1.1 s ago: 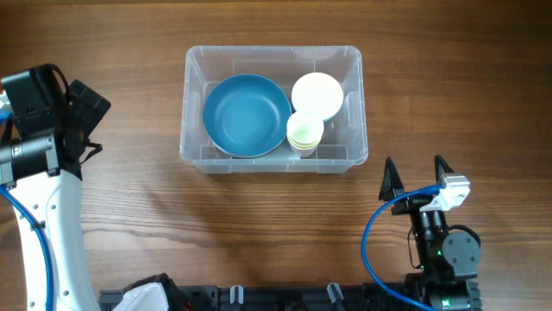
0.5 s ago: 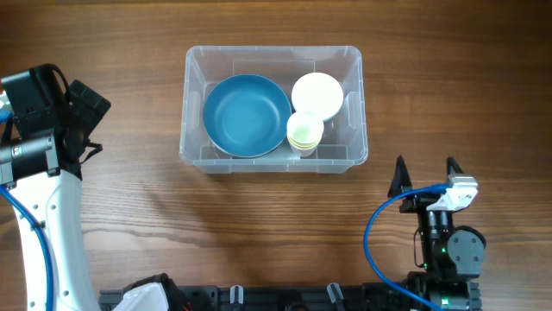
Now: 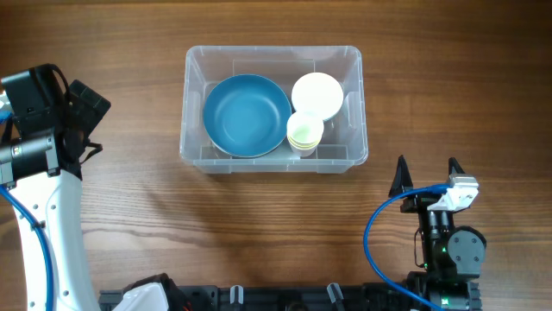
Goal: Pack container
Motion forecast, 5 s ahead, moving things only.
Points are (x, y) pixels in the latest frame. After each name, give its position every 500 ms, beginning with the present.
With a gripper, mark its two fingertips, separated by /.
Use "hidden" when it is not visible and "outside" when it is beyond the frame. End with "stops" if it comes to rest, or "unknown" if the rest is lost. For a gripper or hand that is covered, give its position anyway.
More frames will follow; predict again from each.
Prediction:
robot's left gripper: (56, 140)/(88, 99) (56, 140)/(88, 99) (3, 197)/(41, 153) (26, 274)/(69, 252) (69, 246)/(108, 222) (134, 159)/(170, 156) (150, 165)/(195, 170) (142, 165)/(190, 170) (145, 170)/(191, 174) stops

